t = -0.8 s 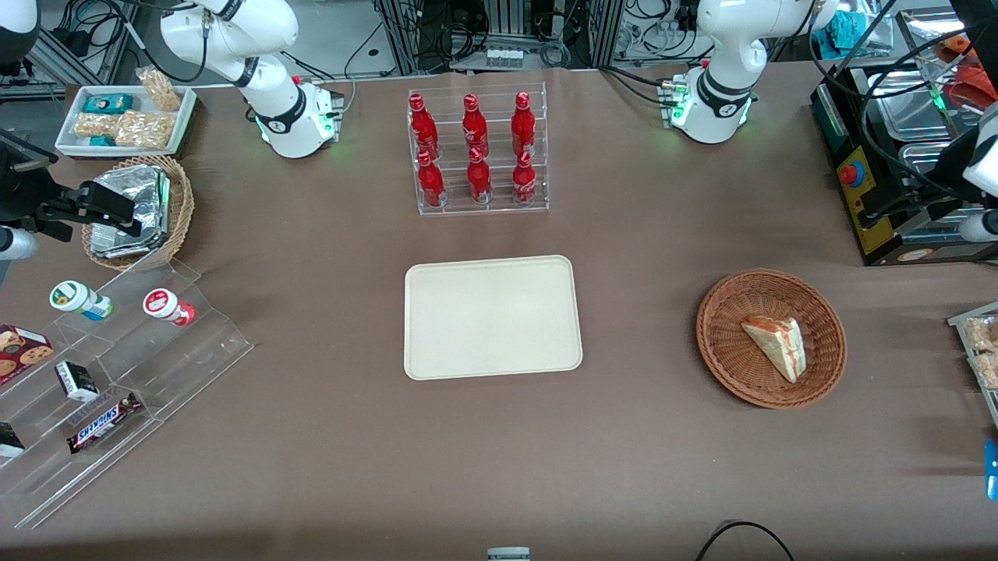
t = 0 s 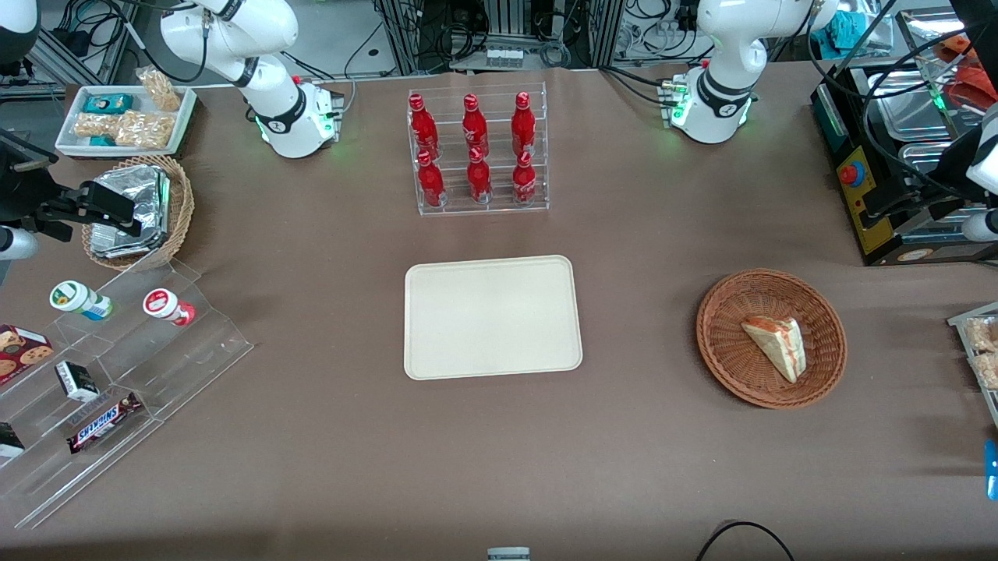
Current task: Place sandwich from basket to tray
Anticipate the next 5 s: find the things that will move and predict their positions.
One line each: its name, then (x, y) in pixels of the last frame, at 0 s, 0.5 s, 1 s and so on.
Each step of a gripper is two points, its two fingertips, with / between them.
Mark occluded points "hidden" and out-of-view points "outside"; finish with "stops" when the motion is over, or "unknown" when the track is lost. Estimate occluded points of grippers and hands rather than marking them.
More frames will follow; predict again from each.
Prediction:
wrapped triangular sandwich: (778, 344) (778, 344) (778, 344) (778, 344) (778, 344) (777, 347) (705, 341) (626, 334) (528, 328) (502, 331) (494, 325)
gripper: (864, 222)/(928, 215) (855, 223)/(917, 217) (805, 287)/(857, 281) (775, 313)/(819, 306) (768, 338)/(804, 319) (765, 346)/(786, 332) (755, 322)/(763, 319) (623, 312)/(630, 311) (517, 306)/(524, 305) (497, 313)/(503, 312) (487, 307)/(494, 306)

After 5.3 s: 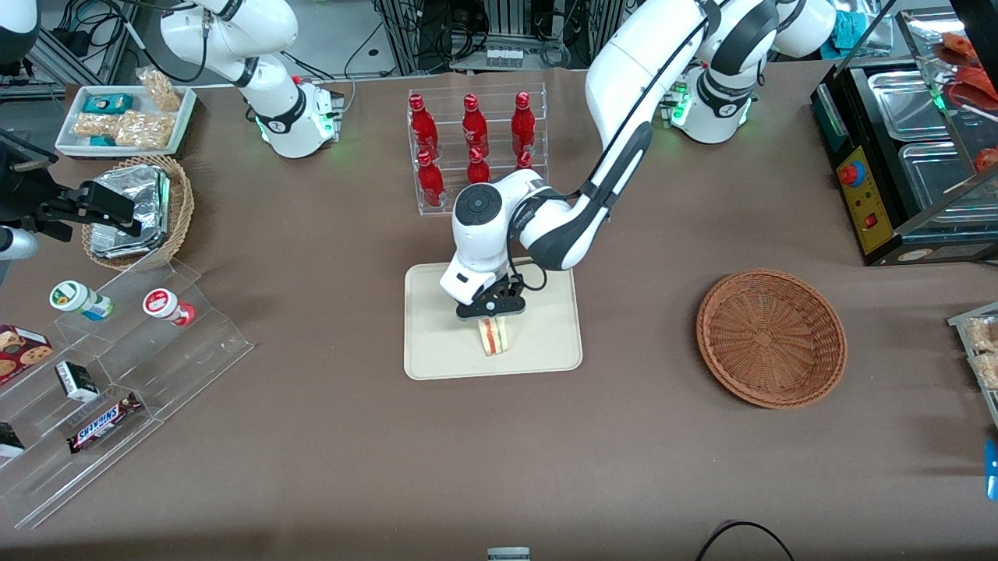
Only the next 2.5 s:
gripper: (477, 307)/(501, 304) (490, 310)/(533, 299) (568, 319)/(614, 303) (659, 286)/(709, 277) (756, 236)/(813, 237) (843, 229)/(906, 228)

